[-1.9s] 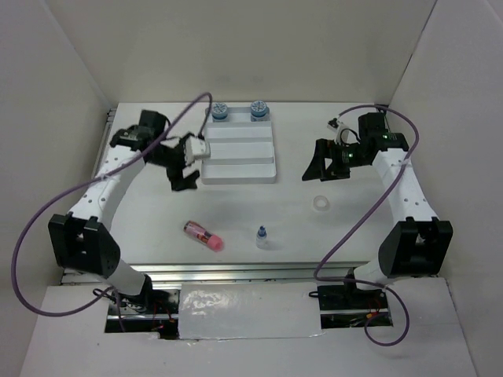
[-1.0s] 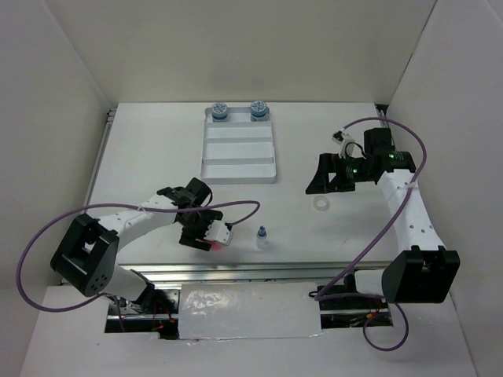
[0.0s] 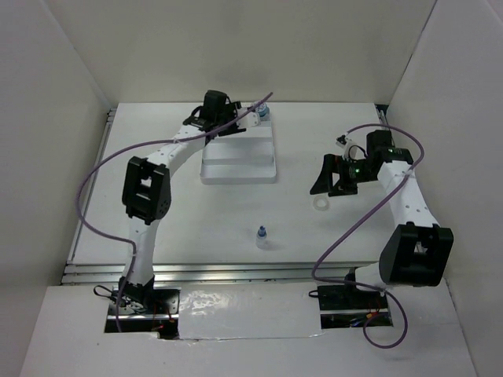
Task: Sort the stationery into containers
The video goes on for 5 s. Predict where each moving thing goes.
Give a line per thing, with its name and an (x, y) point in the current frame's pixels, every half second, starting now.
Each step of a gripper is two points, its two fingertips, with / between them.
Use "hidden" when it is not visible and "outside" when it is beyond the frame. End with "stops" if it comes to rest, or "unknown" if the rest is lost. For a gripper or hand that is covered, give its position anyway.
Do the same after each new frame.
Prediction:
clear bottle with blue cap: (262, 237) (262, 237) (262, 237) (262, 237) (262, 237) (262, 237) (262, 237) (262, 237) (262, 237) (262, 234) (230, 171)
robot's left gripper: (228, 113)/(231, 126) (227, 120)/(230, 132) (229, 120)/(232, 133) (224, 100)/(232, 120) (191, 165)/(202, 177) (221, 216)/(228, 229) (235, 229)/(239, 246) (252, 232)/(253, 252) (259, 233)/(260, 252) (263, 232)/(263, 241) (234, 164)/(238, 171)

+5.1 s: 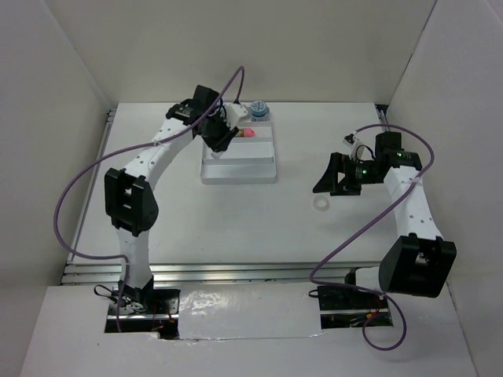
clear bottle with blue cap: (219, 149) hidden hidden hidden (232, 145) stops
clear tape roll: (321, 203) (321, 203) (321, 203) (321, 203) (321, 203) (321, 203) (321, 203) (302, 182) (266, 154) (262, 163) (258, 172)
robot's left gripper: (222, 143)/(227, 150) (217, 144)/(220, 152) (223, 142)/(226, 154) (219, 118)/(233, 132) (181, 149)/(199, 158) (168, 161)/(191, 169) (168, 161)/(191, 169) (169, 160)/(191, 168) (165, 157)/(187, 164) (160, 156)/(182, 160) (142, 161)/(166, 160)
robot's right gripper: (314, 190)/(330, 193) (314, 192)/(330, 195) (314, 192)/(330, 196) (322, 195)/(344, 197) (321, 202)/(344, 199) (308, 204)/(330, 198) (313, 207)/(330, 201) (296, 184)/(308, 179) (253, 158)/(263, 151) (244, 176)/(260, 163) (281, 150)/(304, 140)

